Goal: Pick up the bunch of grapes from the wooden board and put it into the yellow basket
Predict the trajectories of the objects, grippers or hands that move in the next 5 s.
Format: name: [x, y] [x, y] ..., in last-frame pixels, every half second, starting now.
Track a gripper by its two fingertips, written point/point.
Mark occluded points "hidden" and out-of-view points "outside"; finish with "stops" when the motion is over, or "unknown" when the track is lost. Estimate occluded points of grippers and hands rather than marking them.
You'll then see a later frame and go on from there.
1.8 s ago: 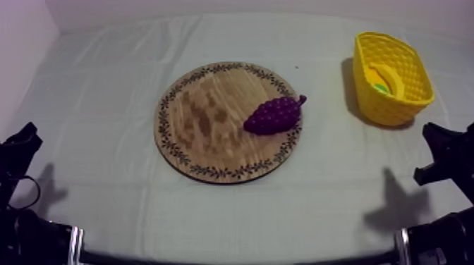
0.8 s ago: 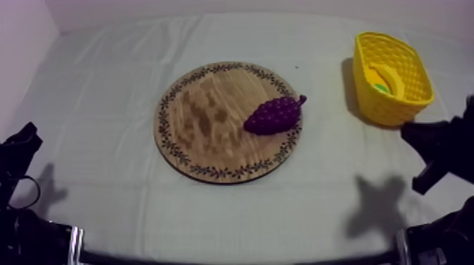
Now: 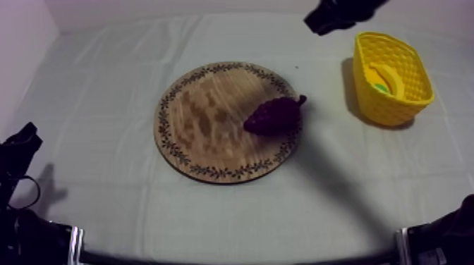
purple bunch of grapes: [276, 116] [276, 116] [276, 116] [276, 116] [276, 116] [276, 116] [276, 116] [275, 116] [274, 103] [272, 63] [286, 26]
robot's right gripper: [326, 29]/[326, 29] [304, 23]/[304, 23] [302, 33]/[301, 26] [306, 64]/[301, 13] [294, 95]/[288, 47] [278, 124]/[273, 80] [270, 127]/[269, 89] [273, 130]/[273, 96] [278, 124]/[278, 97] [275, 81]/[276, 51] [283, 41]/[289, 10]

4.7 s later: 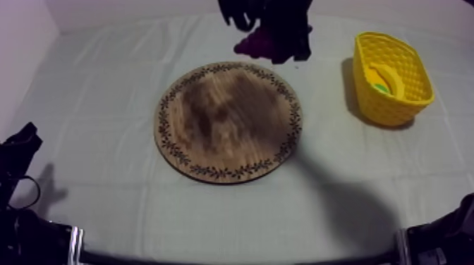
purple bunch of grapes: [270, 42] [296, 15] [366, 16] [416, 36] [413, 49] [395, 69] [384, 81] stops
robot's right gripper: [276, 60]/[277, 29] [296, 34]/[306, 5] [357, 29]/[377, 13] [406, 42]/[428, 36] [402, 54]/[424, 50] [381, 76]/[408, 70] [390, 69]/[416, 64] [419, 67]/[431, 63] [441, 79]/[442, 78] [440, 94]/[441, 94] [430, 128]/[430, 128]

